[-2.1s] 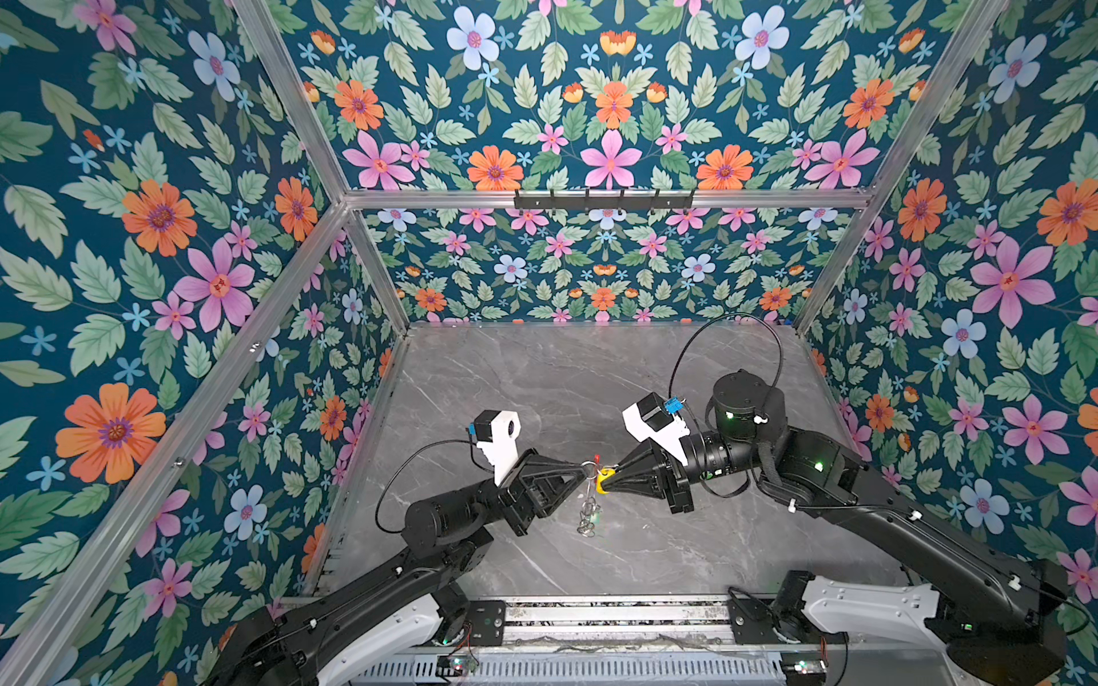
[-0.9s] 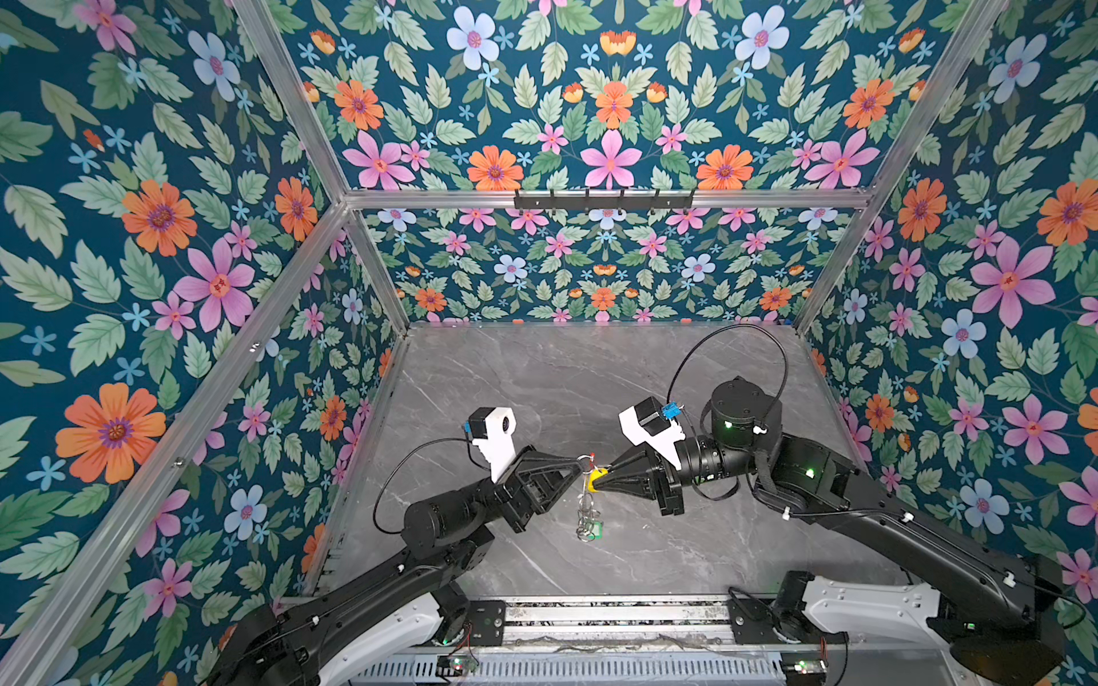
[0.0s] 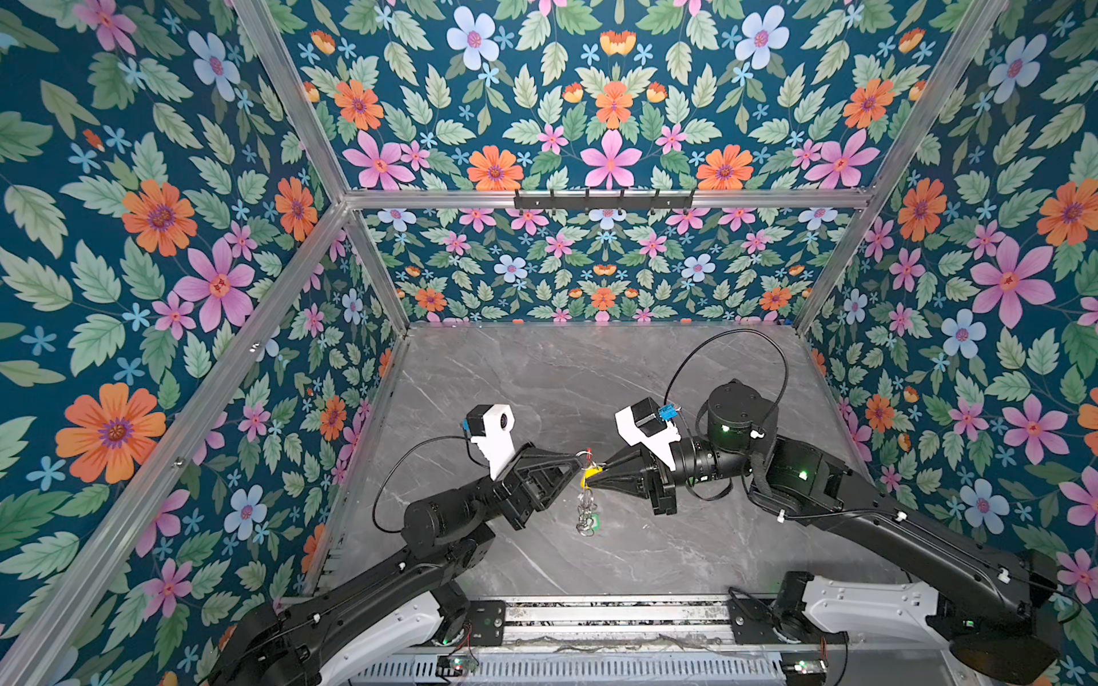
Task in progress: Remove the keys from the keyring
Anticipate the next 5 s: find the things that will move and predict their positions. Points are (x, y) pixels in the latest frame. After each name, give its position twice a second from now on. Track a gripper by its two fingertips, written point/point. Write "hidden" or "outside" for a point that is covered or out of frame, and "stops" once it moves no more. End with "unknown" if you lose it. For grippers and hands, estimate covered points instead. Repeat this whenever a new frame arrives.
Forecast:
metal keyring with red grip: (585, 490) (582, 486) (588, 484) (604, 477) (609, 488) (606, 482) (617, 476) (617, 487) stops
yellow-capped key: (590, 475) (587, 474) (594, 475) (603, 474) (609, 470) (615, 478) stops
green-capped key: (592, 520) (579, 514) (593, 509) (618, 495) (598, 529) (602, 501) (618, 493) (607, 504) (614, 513) (603, 514) (602, 504)
robot's left gripper: (577, 459)/(576, 459) (574, 454)/(574, 454) (569, 455)/(568, 456) (602, 447)/(602, 448) (608, 452)/(608, 452) (612, 455)/(612, 456) (614, 458)/(614, 459) (612, 459)/(612, 460) (612, 459)/(612, 460) (610, 457)/(611, 458) (600, 445)/(608, 463)
robot's right gripper: (587, 481)/(587, 479) (582, 477)/(582, 476) (603, 503)/(604, 478) (631, 491)/(638, 465) (633, 478)/(646, 453) (641, 465)/(651, 443) (632, 472)/(637, 451) (622, 467)/(624, 453) stops

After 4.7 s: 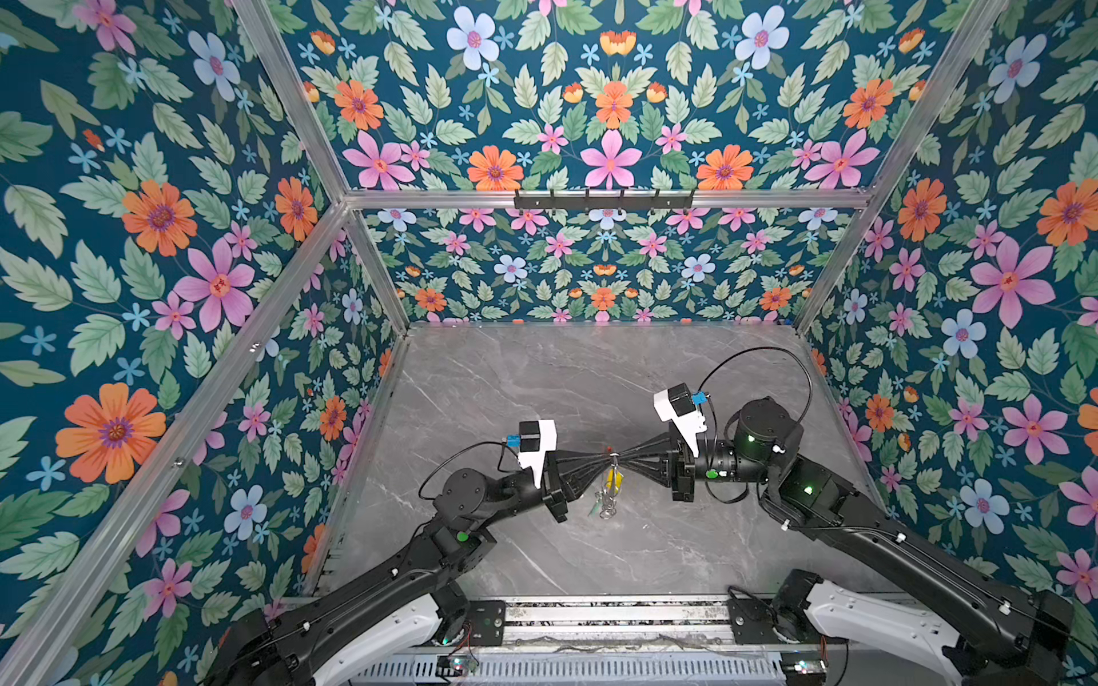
metal keyring with red grip: (611, 487) (611, 483) (617, 484) (618, 487) (615, 483) (615, 473) (615, 474) (615, 472) (629, 470) (634, 473) (626, 480)
yellow-capped key: (614, 478) (616, 480) (620, 480) (620, 481) (619, 481) (620, 471) (615, 462) (613, 461) (628, 461) (631, 461) (624, 470)
green-capped key: (597, 508) (605, 501) (619, 508) (618, 517) (609, 505) (613, 492) (611, 501) (604, 497) (618, 485) (623, 492) (611, 500)
robot's left gripper: (610, 457)/(611, 457) (599, 446)/(604, 457) (610, 454)/(614, 467) (615, 458)/(617, 465) (617, 460)/(617, 461) (615, 451)/(615, 451) (611, 444)/(612, 444) (610, 444)/(611, 444) (630, 443)/(630, 444) (634, 442)/(634, 442) (625, 450)/(625, 450)
robot's right gripper: (618, 459)/(618, 459) (622, 460)/(622, 459) (624, 459)/(624, 458) (624, 459)/(624, 459) (623, 460)/(623, 459) (628, 457)/(634, 442) (629, 451)/(634, 440) (630, 451)/(639, 437) (642, 465)/(653, 448) (653, 468)/(660, 459) (652, 474)/(663, 460)

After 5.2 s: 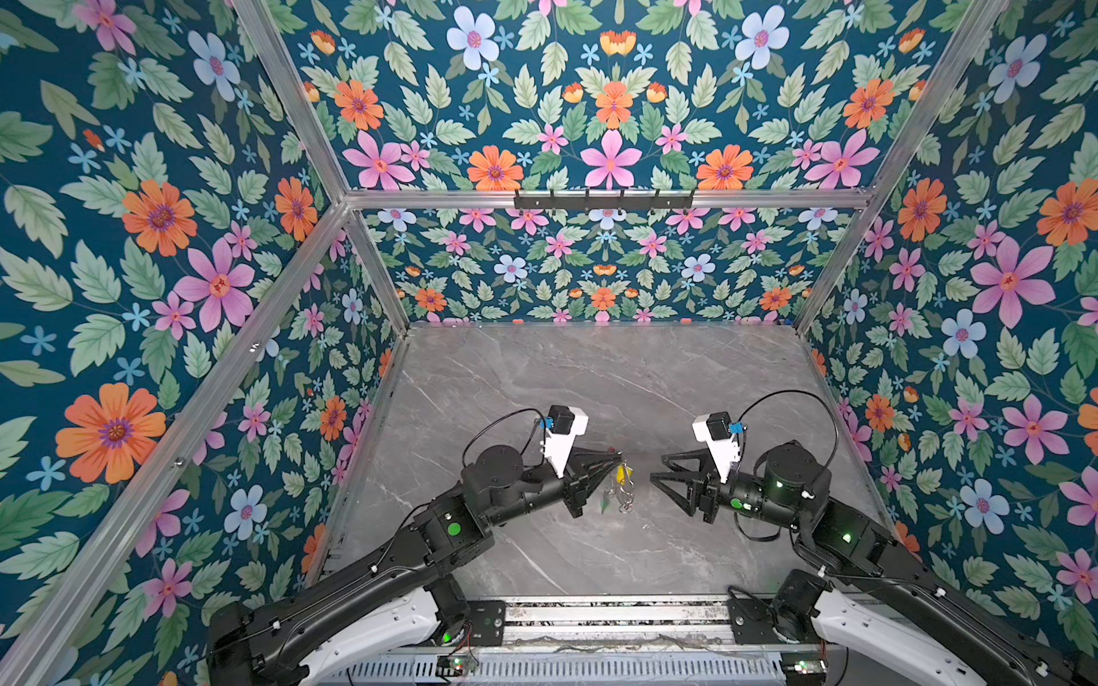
yellow-capped key: (621, 475) (623, 479) (626, 482) (629, 484) (637, 478) (642, 473) (643, 468) (643, 467) (646, 462) (644, 457) (636, 452)
green-capped key: (606, 502) (606, 506) (606, 510) (605, 513) (602, 516) (638, 520) (621, 513) (615, 513) (620, 516) (634, 505) (626, 493)
robot's right gripper: (651, 477)/(662, 461) (634, 494)/(642, 473) (624, 501)/(632, 474) (621, 489)/(624, 480) (632, 486)/(632, 485) (638, 479)/(639, 478) (640, 474)/(640, 473) (640, 474)/(641, 473) (646, 471)/(646, 470) (642, 468)/(643, 467) (638, 461)/(639, 460)

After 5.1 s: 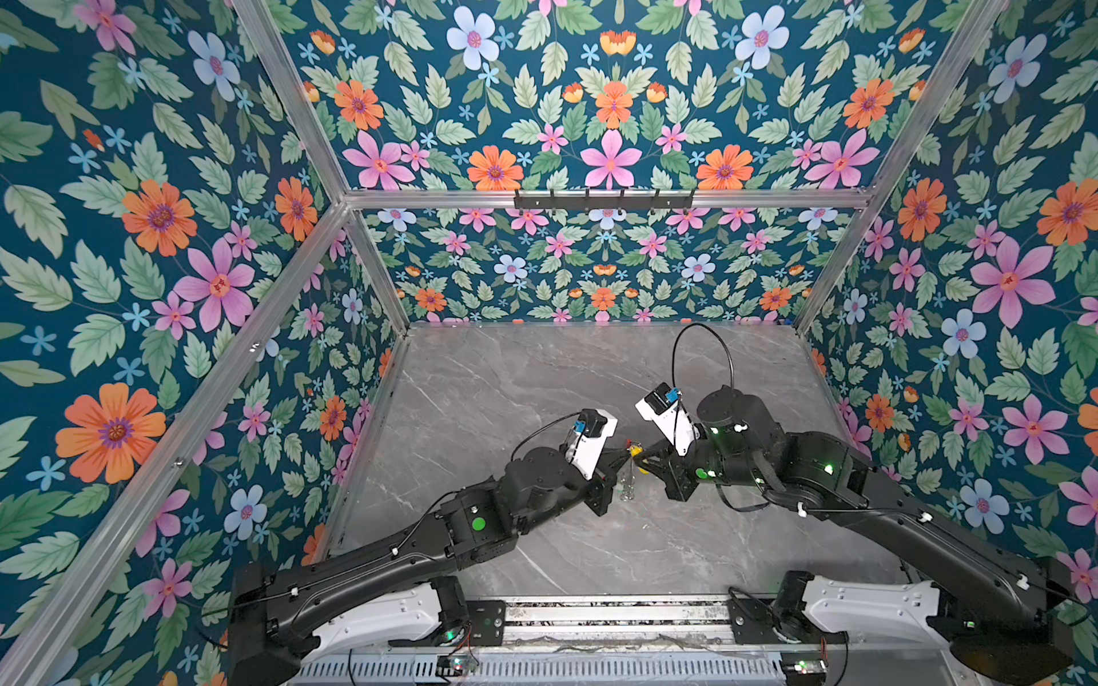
metal keyring with red grip: (626, 475) (627, 479) (621, 474) (614, 486) (615, 491) (625, 508) (620, 509) (626, 515) (628, 507) (625, 495) (626, 497)
yellow-capped key: (635, 451) (623, 450) (616, 452) (615, 476) (620, 485) (630, 501) (625, 507) (628, 504) (631, 500) stops
green-capped key: (623, 490) (620, 501) (617, 495) (604, 506) (602, 517) (622, 525) (613, 530) (618, 540) (625, 528) (619, 517) (624, 518)
robot's left gripper: (628, 454)/(628, 454) (623, 453)/(623, 453) (617, 451)/(618, 451) (621, 459)/(621, 459) (617, 461)/(617, 462) (628, 482)/(628, 483) (625, 489)/(625, 489) (627, 487)/(627, 488) (605, 474)/(610, 485) (621, 475)/(627, 488) (622, 471)/(627, 482)
robot's right gripper: (635, 461)/(636, 460) (625, 461)/(626, 460) (612, 456)/(616, 452) (594, 452)/(600, 444) (629, 457)/(643, 439) (633, 488)/(637, 470) (632, 490)/(633, 478) (629, 487)/(629, 486) (632, 480)/(632, 479) stops

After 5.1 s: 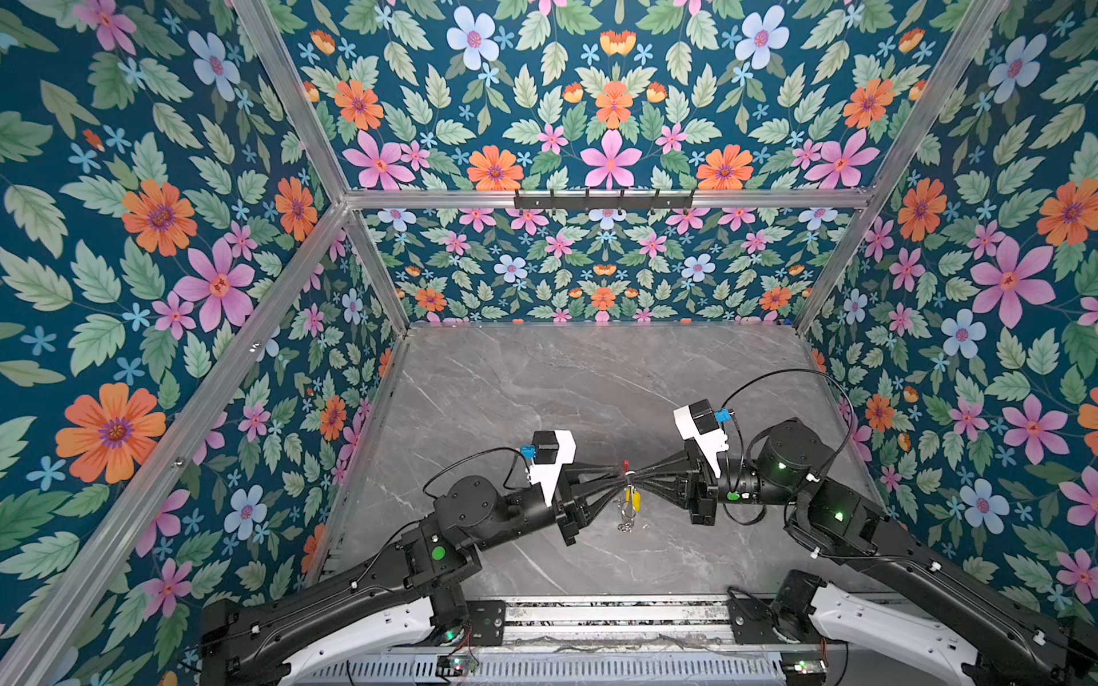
yellow-capped key: (637, 499) (631, 499) (636, 493) (639, 487) (635, 478) (642, 484) (643, 484) (645, 486) (648, 489) (651, 485) (653, 480)
robot's left gripper: (621, 470)/(626, 481) (628, 477)/(629, 479) (630, 471)/(630, 472) (639, 465)/(639, 466) (639, 460)/(639, 460) (641, 467)/(642, 467) stops
robot's right gripper: (632, 478)/(632, 478) (631, 478)/(631, 477) (640, 481)/(640, 464) (653, 475)/(658, 457) (648, 482)/(655, 463) (638, 494)/(644, 475) (635, 493)/(638, 481) (637, 487)/(637, 486) (645, 488)/(645, 487) (649, 482)/(649, 482) (650, 476)/(650, 475)

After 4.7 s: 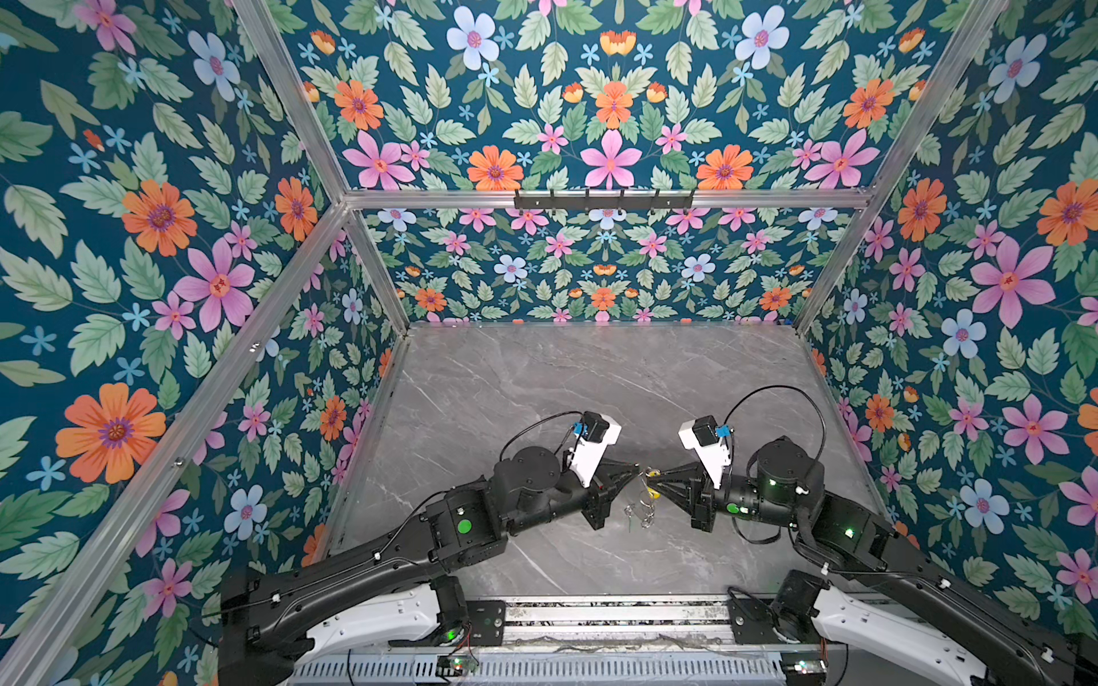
robot's left gripper: (637, 469)/(638, 469) (637, 468)/(637, 469) (636, 466)/(637, 466) (635, 467)/(635, 467) (639, 477)/(639, 477) (645, 487)/(645, 487) (646, 490)/(646, 491) (642, 487)/(642, 488) (634, 495)/(634, 495) (639, 496)/(639, 496) (635, 478)/(635, 478)
robot's right gripper: (649, 480)/(649, 480) (651, 474)/(651, 473) (651, 470)/(651, 469) (649, 466)/(649, 465) (650, 472)/(651, 471) (651, 479)/(651, 478) (650, 482)/(650, 480) (650, 479)/(651, 477) (646, 482)/(647, 481) (644, 479)/(644, 478) (632, 462)/(632, 460)

